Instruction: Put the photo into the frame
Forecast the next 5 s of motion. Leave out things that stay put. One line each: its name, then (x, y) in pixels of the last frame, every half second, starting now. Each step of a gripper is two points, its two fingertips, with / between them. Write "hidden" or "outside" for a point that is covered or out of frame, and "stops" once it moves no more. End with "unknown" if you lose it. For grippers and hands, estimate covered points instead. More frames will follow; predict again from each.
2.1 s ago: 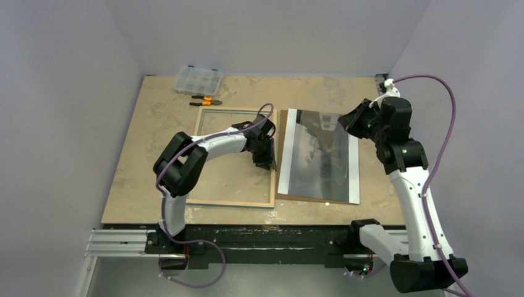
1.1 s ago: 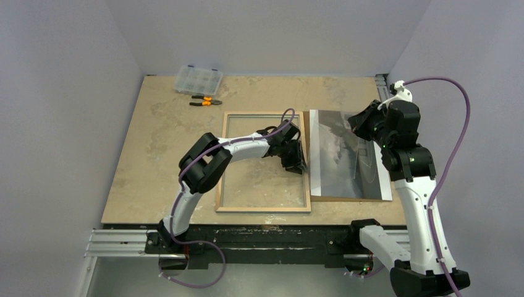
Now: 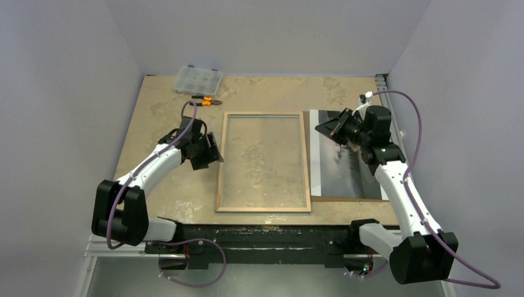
clear plastic sheet: (308, 148) (292, 147) (276, 147) (272, 146) (270, 147) (270, 147) (270, 145) (270, 145) (270, 148) stops
robot's left gripper: (209, 166)/(222, 160) (213, 173)/(218, 171) (217, 171)/(219, 171) stops
robot's right gripper: (317, 127)/(318, 127) (294, 132)/(294, 133) (288, 132)/(289, 132) (284, 130)/(285, 130) (282, 131)/(282, 132) (282, 130)/(282, 131) (282, 127)/(282, 128) (283, 128)/(283, 128) (282, 133)/(282, 134) stops

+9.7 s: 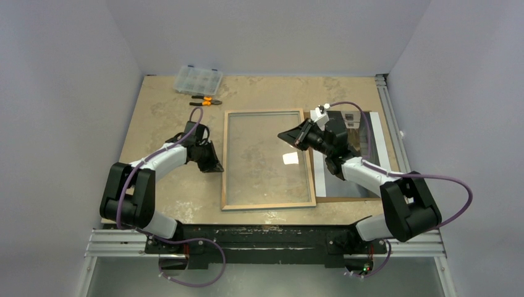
robot's left gripper: (222, 170)/(223, 170) (222, 170)/(223, 170) (222, 170)/(223, 170) (222, 170)/(223, 170) (222, 170)/(223, 170) (223, 170)/(224, 170) (223, 170)/(224, 170) (223, 170)/(224, 170) (217, 172)/(228, 168) (214, 151)/(229, 147) (213, 148)/(228, 146)
robot's right gripper: (278, 135)/(279, 135) (284, 140)/(284, 140) (286, 143)/(286, 143) (286, 148)/(287, 149) (281, 145)/(289, 150) (282, 146)/(297, 153) (287, 150)/(305, 157) (292, 146)/(311, 153) (301, 149)/(317, 155) (293, 153)/(308, 158) (279, 152)/(294, 156)

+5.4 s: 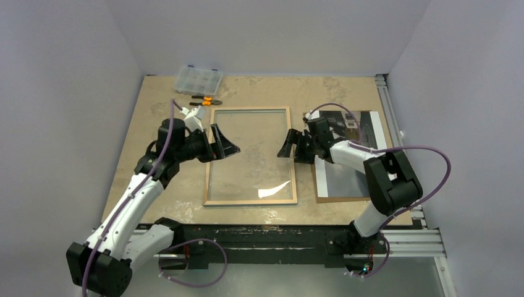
photo print with white borders: (350, 153) (352, 153) (352, 153) (351, 152) (347, 152) (341, 157) (341, 157) (341, 157) (341, 157) (340, 156) (337, 154)
brown backing board: (346, 155) (348, 155) (348, 155) (347, 155) (344, 156) (337, 160) stops
robot's left gripper: (223, 152)/(239, 149) (280, 158)/(299, 159) (293, 170)/(315, 170) (294, 169)/(316, 169) (295, 168)/(316, 168) (300, 167)/(317, 167) (305, 172)/(321, 172) stops
robot's right gripper: (279, 154)/(295, 159) (312, 150)/(327, 161) (345, 154)/(362, 169) (332, 155)/(349, 167) (303, 151)/(319, 160) (305, 155)/(321, 166) (362, 152)/(375, 171) (375, 158)/(388, 177) (377, 162)/(390, 182) (374, 162)/(387, 181) (363, 155)/(375, 173)

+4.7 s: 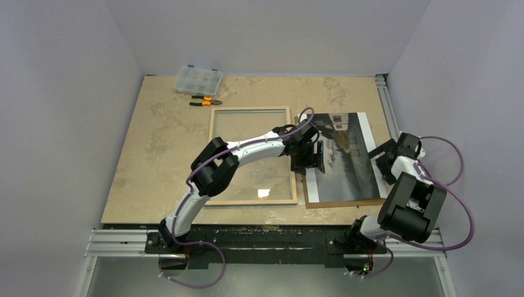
photo print with white borders: (340, 156) (335, 154) (333, 151) (329, 150) (325, 150) (323, 144) (324, 130) (302, 120) (276, 142) (269, 177) (270, 185)
robot's left gripper: (306, 174)/(324, 172) (305, 172)/(322, 170) (306, 173)/(322, 171) (305, 173)/(321, 170) (304, 172)/(320, 170) (303, 172)/(319, 169) (286, 144)/(308, 145) (238, 136)/(262, 134) (221, 142)/(246, 136) (216, 145)/(242, 138) (229, 160)/(253, 156)
robot's right gripper: (370, 158)/(383, 176) (361, 151)/(373, 168) (351, 150)/(360, 164) (340, 135)/(346, 146) (331, 133)/(335, 138) (337, 138)/(338, 139) (345, 118)/(346, 119) (308, 91)/(309, 92) (295, 115)/(295, 115) (300, 177)/(308, 182) (303, 173)/(319, 177)

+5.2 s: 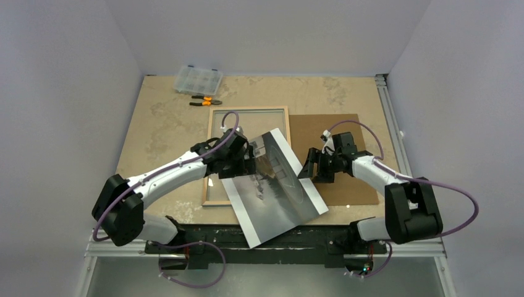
photo print with white borders: (270, 185) (271, 186) (294, 170) (320, 151) (315, 165) (310, 179) (310, 179) (312, 178) (314, 173) (312, 173) (307, 176)
robot's left gripper: (234, 175)/(257, 172) (234, 175)/(256, 171) (226, 167)/(248, 163) (223, 167)/(246, 162) (221, 169)/(243, 163) (247, 173)/(267, 168) (267, 177)/(282, 171) (273, 174)/(285, 168) (277, 167)/(284, 163) (275, 166)/(276, 165) (254, 155)/(255, 155)
robot's right gripper: (299, 176)/(312, 180) (299, 172)/(299, 172) (334, 100)/(335, 100) (302, 133)/(303, 133) (258, 158)/(275, 154) (308, 151)/(325, 158) (343, 160)/(354, 174) (338, 155)/(346, 168) (337, 154)/(344, 166) (336, 154)/(343, 165) (332, 156)/(341, 167)

